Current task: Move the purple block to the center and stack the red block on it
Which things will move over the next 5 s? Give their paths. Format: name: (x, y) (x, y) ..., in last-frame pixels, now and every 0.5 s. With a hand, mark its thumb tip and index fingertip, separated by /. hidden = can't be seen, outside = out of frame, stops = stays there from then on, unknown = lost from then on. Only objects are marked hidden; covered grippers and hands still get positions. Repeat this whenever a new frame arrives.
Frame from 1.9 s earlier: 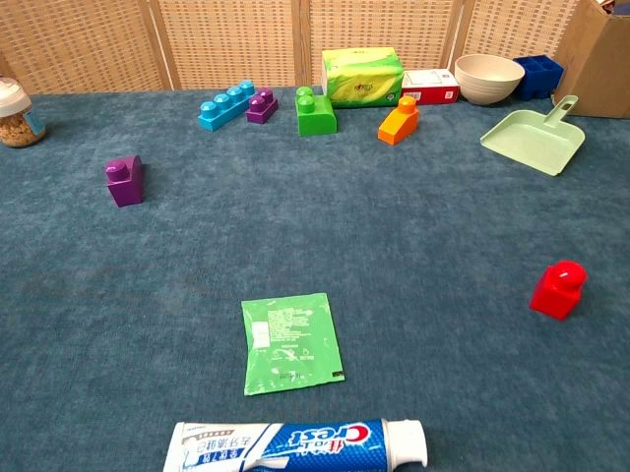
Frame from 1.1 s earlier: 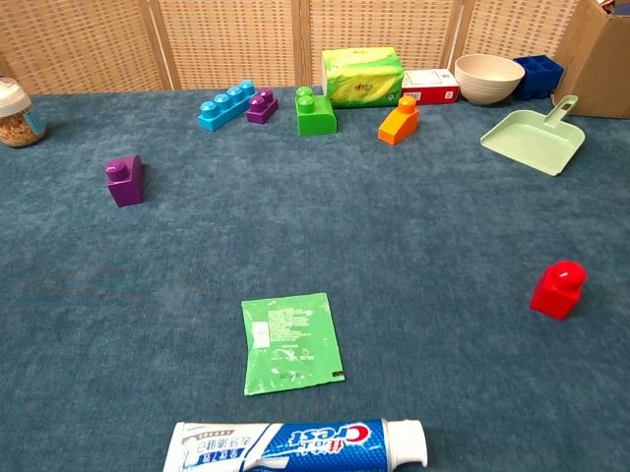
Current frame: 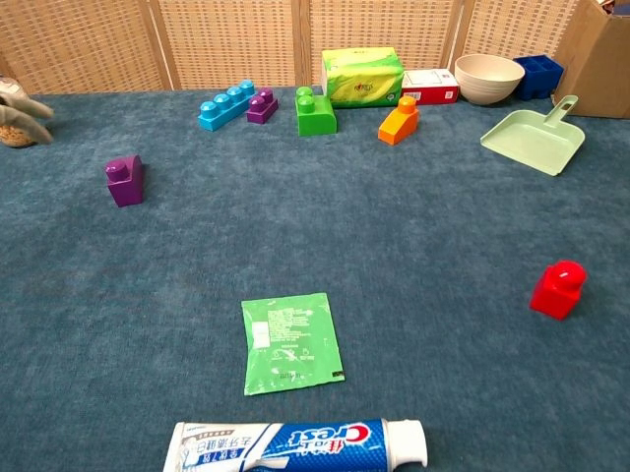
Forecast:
purple sloped block: (125, 181) (125, 181) (125, 181) (128, 180) (133, 176) (135, 173) (138, 168) (171, 162) (245, 176) (314, 203) (370, 219)
left robot hand: (0, 195)/(50, 141) (45, 192)/(97, 135) (81, 185)/(129, 131) (113, 187)/(157, 138) (124, 185)/(153, 152) (128, 183)/(146, 160) (132, 178)/(147, 155) (162, 173)/(180, 146) (230, 188)/(254, 163) (298, 213)/(326, 189) (356, 227)/(384, 206)

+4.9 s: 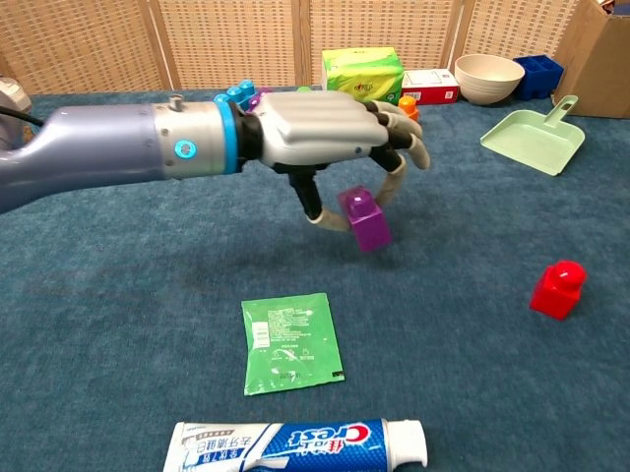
purple sloped block: (364, 217) (394, 225) (407, 233) stops
left robot hand: (349, 226)/(377, 205) (381, 232)/(411, 212) (400, 224)/(451, 192) (346, 170)/(403, 117) (144, 145)/(200, 85) outside outside outside outside outside outside
right robot hand: outside outside outside outside outside (628, 241)/(626, 179) (600, 265)/(580, 202) (557, 280)/(530, 213) (547, 293)/(518, 224) (558, 305)/(523, 238) (566, 307)/(529, 244)

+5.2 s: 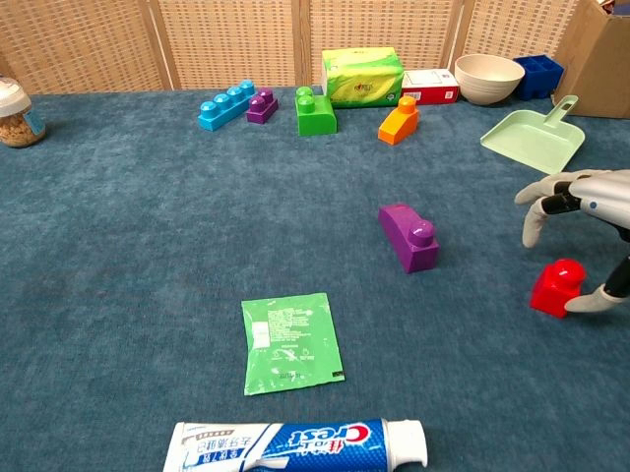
red block: (557, 288) (559, 285) (559, 285) (559, 285) (560, 285) (559, 283) (552, 268) (527, 236) (479, 213) (445, 208) (439, 208)
right robot hand: (567, 306)/(529, 245) (573, 306)/(534, 255) (559, 306)/(533, 263) (553, 303)/(535, 264) (560, 303)/(539, 263) (562, 302)/(544, 263) (555, 288)/(538, 249) (530, 257)/(515, 215) (483, 234)/(467, 192) (451, 228)/(433, 188) (445, 227)/(427, 190)

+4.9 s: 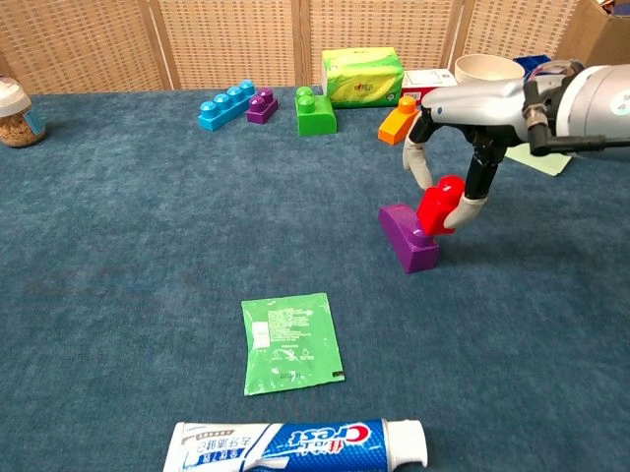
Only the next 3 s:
red block: (440, 206) (434, 213) (428, 216) stops
right robot hand: (446, 225)/(428, 189) (441, 232)/(422, 196) (435, 234)/(415, 200) (435, 235)/(411, 199) (443, 222)/(406, 180) (507, 165)/(469, 116) outside

